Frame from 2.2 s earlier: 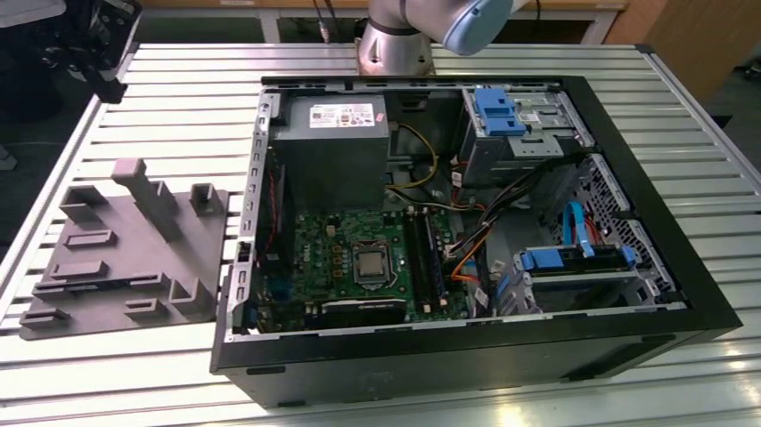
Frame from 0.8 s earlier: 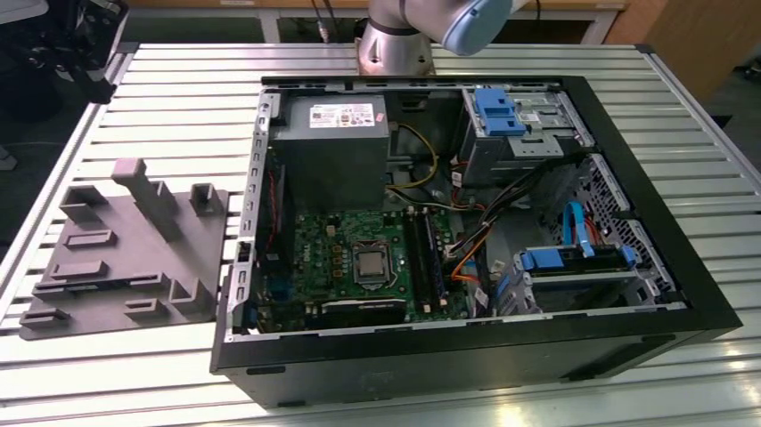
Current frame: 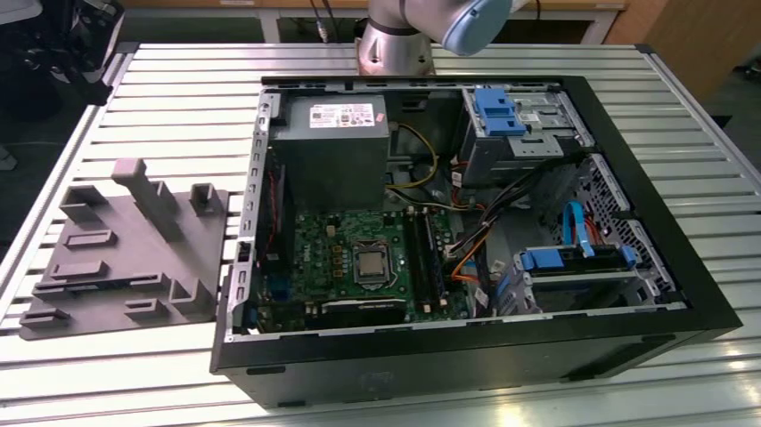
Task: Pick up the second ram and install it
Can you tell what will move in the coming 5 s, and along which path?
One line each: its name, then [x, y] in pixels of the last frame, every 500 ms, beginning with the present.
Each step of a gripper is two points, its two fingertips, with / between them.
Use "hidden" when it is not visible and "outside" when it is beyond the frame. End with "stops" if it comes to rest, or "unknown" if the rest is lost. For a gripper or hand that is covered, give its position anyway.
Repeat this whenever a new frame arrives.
gripper: [98, 97]/[97, 97] [98, 97]/[97, 97] [97, 97]/[96, 97] [94, 99]/[93, 99] [93, 100]/[92, 100] [90, 102]/[90, 102] [88, 104]/[87, 104] [85, 105]/[84, 105] stops

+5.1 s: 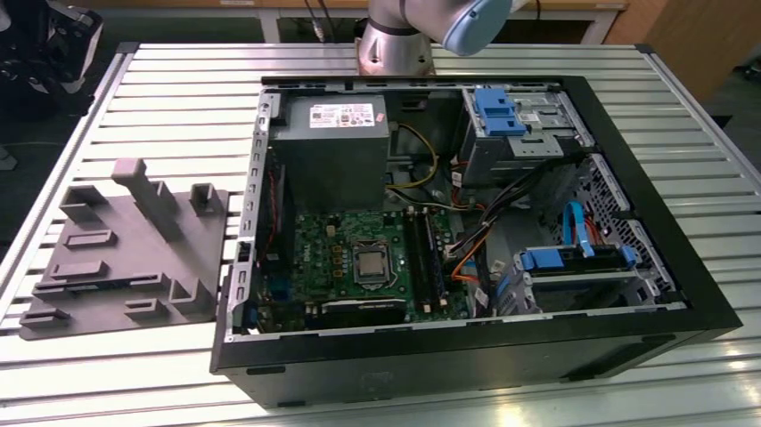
gripper: [79, 107]/[78, 107] [77, 107]/[77, 107] [76, 108]/[75, 108] [74, 108]/[74, 108] [73, 109]/[72, 109] [71, 110]/[70, 110] [69, 110]/[69, 110] [68, 111]/[67, 111] stops

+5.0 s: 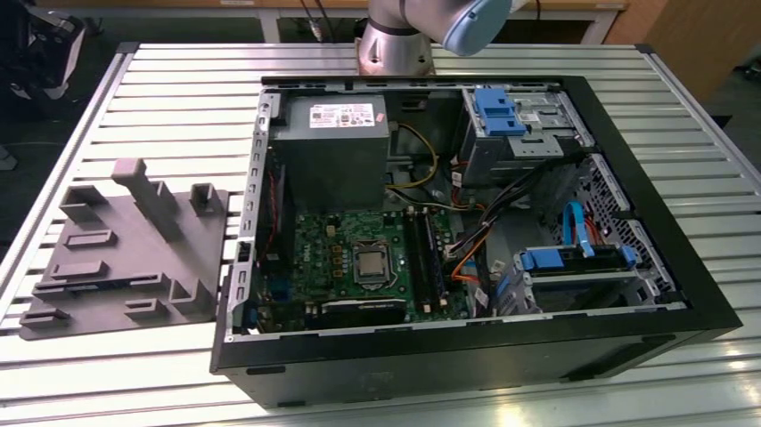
gripper: [63, 112]/[63, 112] [62, 113]/[61, 113] [61, 113]/[60, 113] [60, 114]/[59, 114] [59, 114]/[58, 114] [55, 115]/[54, 115] [53, 115]/[53, 115] [52, 116]/[52, 116] [51, 117]/[50, 117] stops

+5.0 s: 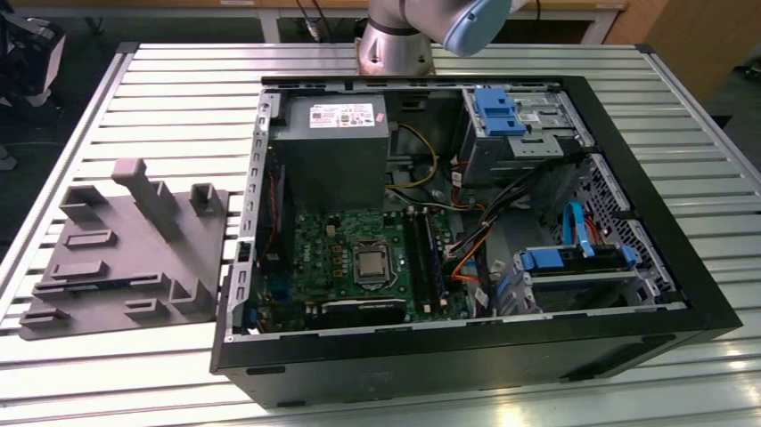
gripper: [47, 120]/[46, 120] [45, 120]/[45, 120] [45, 121]/[44, 121] [42, 122]/[41, 122] [39, 123]/[39, 123] [38, 123]/[38, 123] [37, 124]/[36, 124] [36, 125]/[35, 125] stops

